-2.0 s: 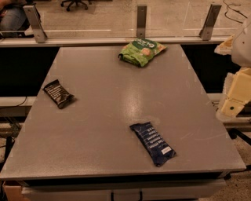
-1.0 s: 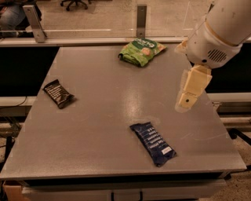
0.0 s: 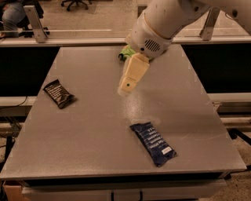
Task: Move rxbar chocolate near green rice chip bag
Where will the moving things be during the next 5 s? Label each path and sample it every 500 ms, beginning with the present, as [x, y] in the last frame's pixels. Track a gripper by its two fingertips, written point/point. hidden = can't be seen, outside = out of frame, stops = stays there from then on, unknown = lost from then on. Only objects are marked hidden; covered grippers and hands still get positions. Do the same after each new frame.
black chocolate rxbar: [58, 94] [58, 94] [58, 94] [58, 94] [58, 94] [58, 94] [58, 94] [57, 94] [55, 94] [67, 83] [79, 72]
robot gripper: [122, 94]/[125, 40] [102, 96]/[110, 45] [75, 100]/[90, 55] [59, 104]/[76, 64] [48, 108]/[67, 74] [50, 107]/[65, 85] [50, 105]/[64, 87] [50, 103]/[61, 89] [51, 101]/[58, 91] [65, 90]/[71, 80] [78, 79]/[84, 69]

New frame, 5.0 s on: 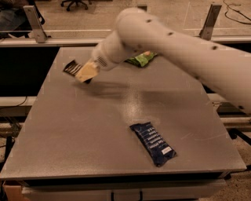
black chocolate rxbar: [79, 72] [92, 56] [102, 55] [121, 54] [141, 53] [157, 54] [166, 58] [166, 60] [166, 62] stops
robot gripper: [78, 79]/[84, 69] [92, 63]/[98, 53] [103, 62]/[108, 51] [122, 61]/[127, 50] [141, 60]/[145, 49] [156, 60]/[161, 50] [166, 64]/[169, 54] [165, 66]/[170, 56] [163, 66]/[169, 56] [161, 68]/[181, 46] [179, 62]/[207, 34]

